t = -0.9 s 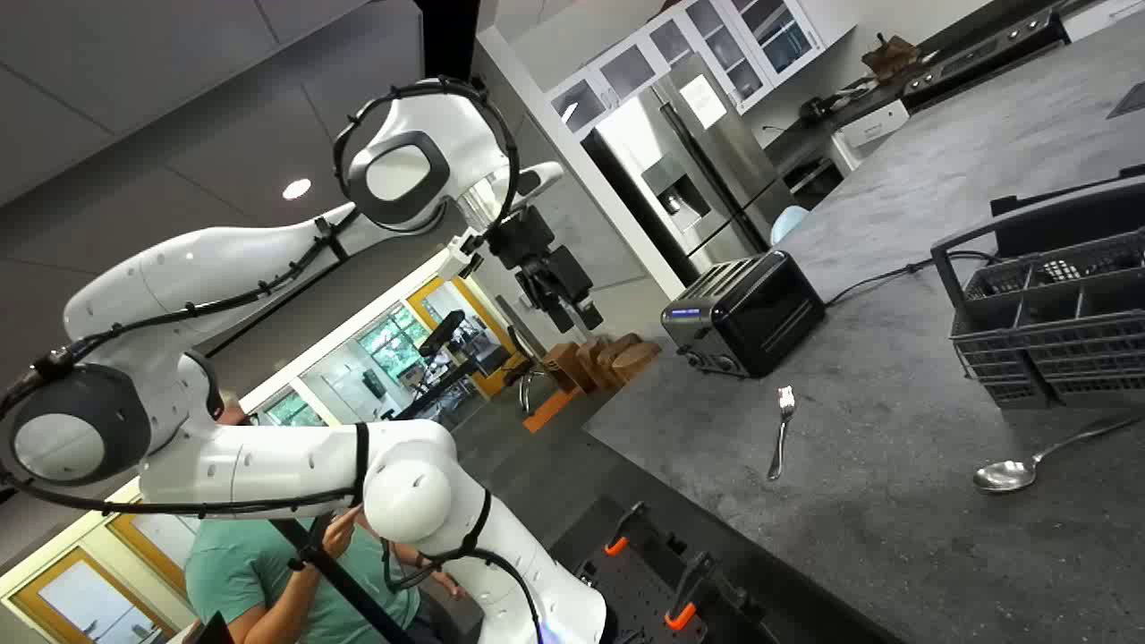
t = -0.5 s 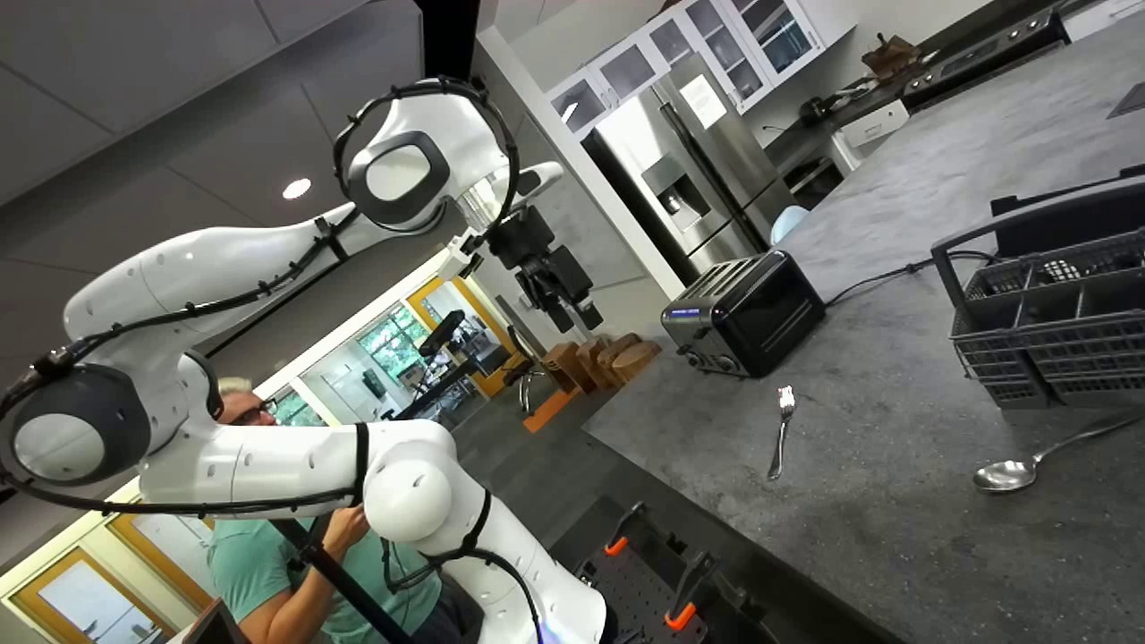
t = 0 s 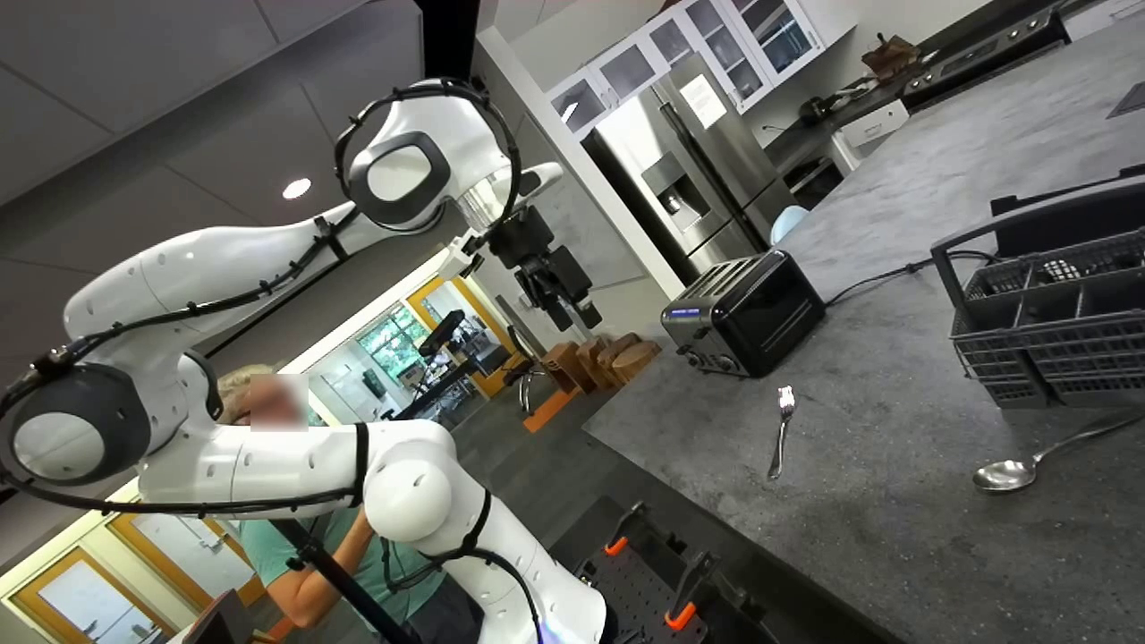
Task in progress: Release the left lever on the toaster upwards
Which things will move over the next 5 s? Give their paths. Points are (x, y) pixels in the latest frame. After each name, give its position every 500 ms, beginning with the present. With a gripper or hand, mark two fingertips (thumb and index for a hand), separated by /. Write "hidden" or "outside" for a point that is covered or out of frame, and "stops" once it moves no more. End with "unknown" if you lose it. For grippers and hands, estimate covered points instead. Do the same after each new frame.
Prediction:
operator's hand: (370, 506)/(383, 512) (396, 521)/(410, 528) (376, 512)/(391, 519) (354, 502)/(370, 509) (379, 517)/(395, 522) (389, 532)/(405, 537) (392, 538)/(410, 543) (377, 519)/(395, 524) stops
gripper: (598, 322)/(570, 326) (591, 310)/(565, 313) (619, 331)/(596, 334) (634, 346)/(612, 349) (639, 344)/(619, 347) (653, 349)/(634, 349) (670, 354)/(651, 354) (681, 371)/(661, 370) (682, 373)/(670, 373) (688, 370)/(688, 370) (687, 372)/(687, 372)

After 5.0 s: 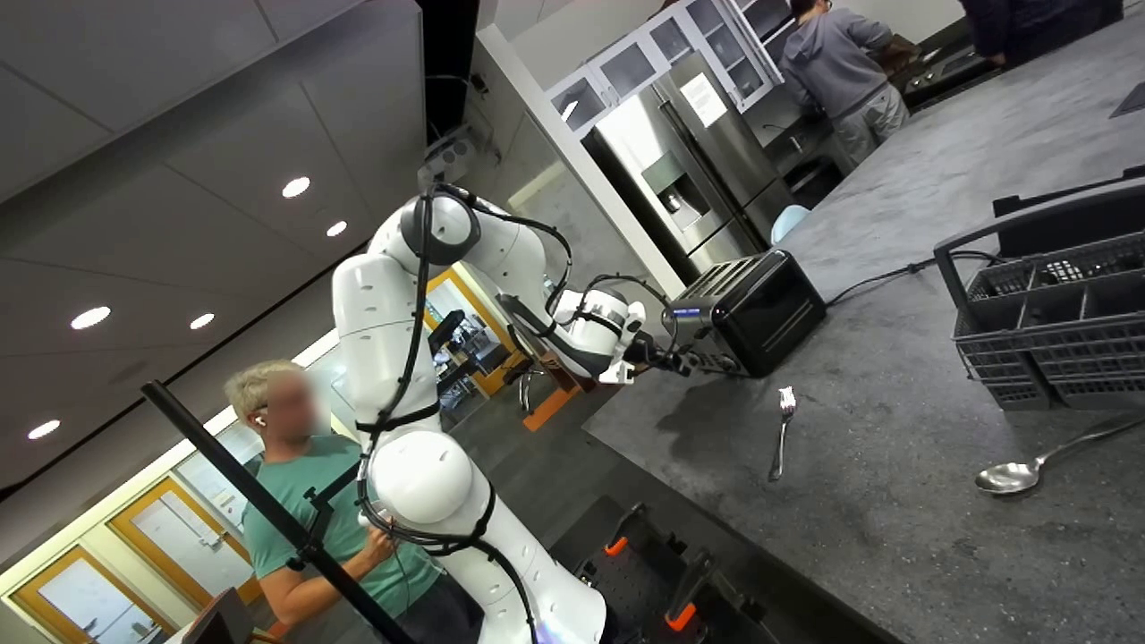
operator's hand: (379, 526)/(397, 531) (381, 523)/(397, 528) (384, 524)/(400, 529) (386, 524)/(402, 529) (386, 524)/(404, 531) (388, 526)/(406, 533) (388, 526)/(406, 533) (388, 526)/(405, 533) (387, 526)/(405, 533) (364, 505)/(380, 511) (336, 475)/(352, 480)

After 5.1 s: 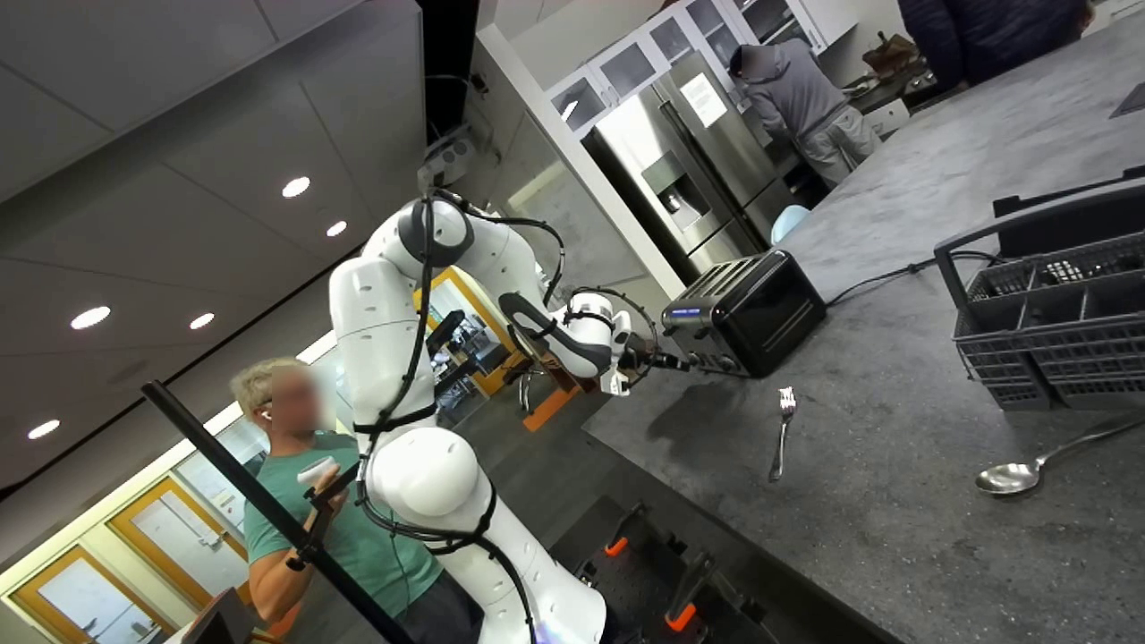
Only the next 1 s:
operator's hand: (329, 467)/(345, 472) (309, 461)/(325, 465) (306, 456)/(322, 460)
gripper: (686, 367)/(686, 367) (660, 351)/(660, 351) (645, 334)/(645, 334)

